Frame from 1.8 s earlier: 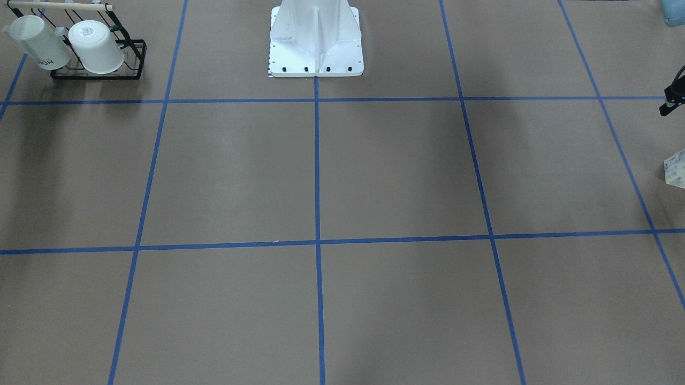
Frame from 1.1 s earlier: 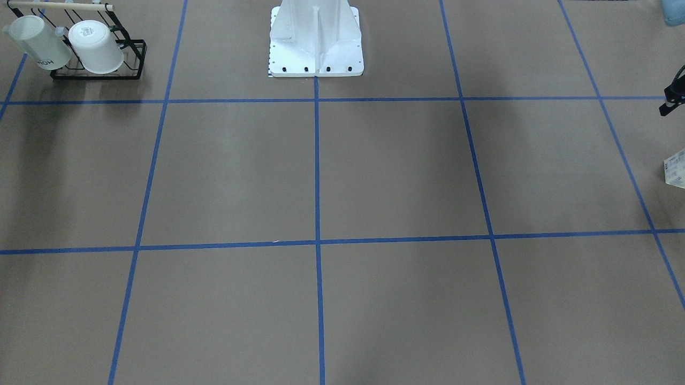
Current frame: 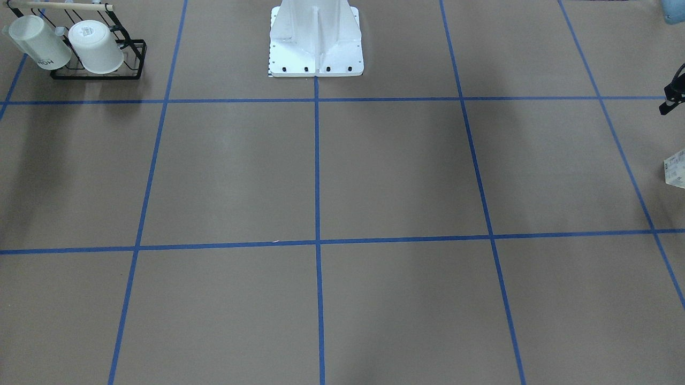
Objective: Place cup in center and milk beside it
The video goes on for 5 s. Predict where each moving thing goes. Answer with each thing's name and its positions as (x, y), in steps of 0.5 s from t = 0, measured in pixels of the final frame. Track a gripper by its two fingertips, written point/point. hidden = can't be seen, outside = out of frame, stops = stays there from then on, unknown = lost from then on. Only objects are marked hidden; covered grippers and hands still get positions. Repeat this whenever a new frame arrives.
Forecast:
white mug with dark interior: hidden hidden hidden hidden hidden hidden hidden hidden hidden (203, 214) (268, 218)
robot's right gripper: outside outside outside outside outside outside outside outside outside (193, 216)/(191, 217) (271, 220)/(269, 221)

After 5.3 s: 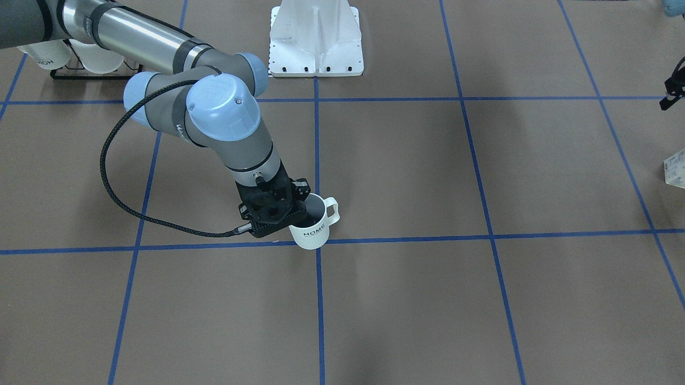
robot's left gripper: outside/(663, 108) outside/(666, 106) outside/(667, 106) outside/(669, 104) outside/(671, 103) outside outside outside outside outside outside
robot's right gripper: (289, 224)/(287, 225) (298, 228)/(297, 228) (301, 229)/(300, 229) (319, 224)/(293, 235) (308, 225)/(264, 243) (254, 224)/(209, 240) (232, 230)/(186, 244) (204, 230)/(159, 243) (201, 228)/(155, 240) (197, 221)/(151, 234) (197, 220)/(151, 233)

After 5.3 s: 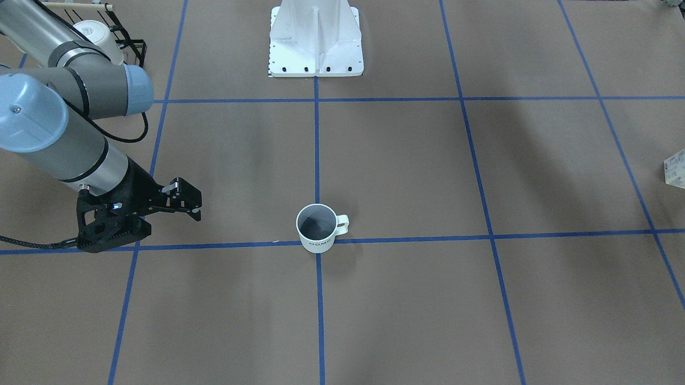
blue and white milk carton: (680, 169) (680, 169) (680, 169) (680, 169) (680, 170) (675, 181) (611, 210) (542, 235) (449, 242) (376, 247) (370, 246)
robot's left gripper: outside outside outside outside outside outside outside (564, 209)/(560, 238) (419, 211)/(410, 241) (395, 225)/(385, 254) (385, 224)/(376, 253)
robot's right gripper: (197, 219)/(152, 232) (198, 218)/(152, 231) (199, 217)/(154, 230) (202, 216)/(156, 229) (203, 216)/(158, 229) (200, 213)/(155, 226) (147, 203)/(102, 213) (75, 204)/(29, 207) (20, 199)/outside (9, 196)/outside (8, 196)/outside

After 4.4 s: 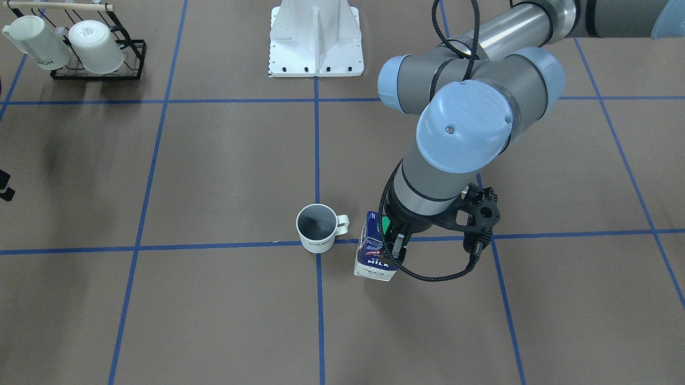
robot's left gripper: (395, 223)/(385, 253) (387, 224)/(378, 253) (383, 224)/(373, 253) (386, 215)/(370, 256) (423, 195)/(403, 234) (556, 205)/(517, 222) (678, 208)/(625, 206) outside/(658, 166) outside/(658, 150) outside/(652, 148) (682, 161)/(640, 152)
robot's right gripper: (10, 196)/outside (8, 196)/outside (8, 196)/outside (8, 197)/outside (2, 198)/outside outside outside outside outside outside outside

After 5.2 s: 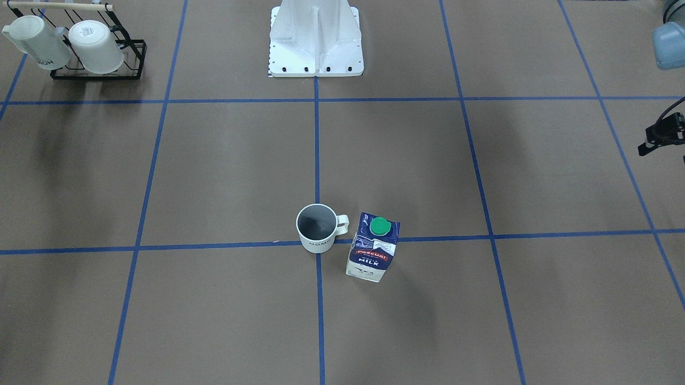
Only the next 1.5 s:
robot's left gripper: (682, 162)/(640, 153) (683, 162)/(641, 152) outside/(653, 160) outside/(660, 162)

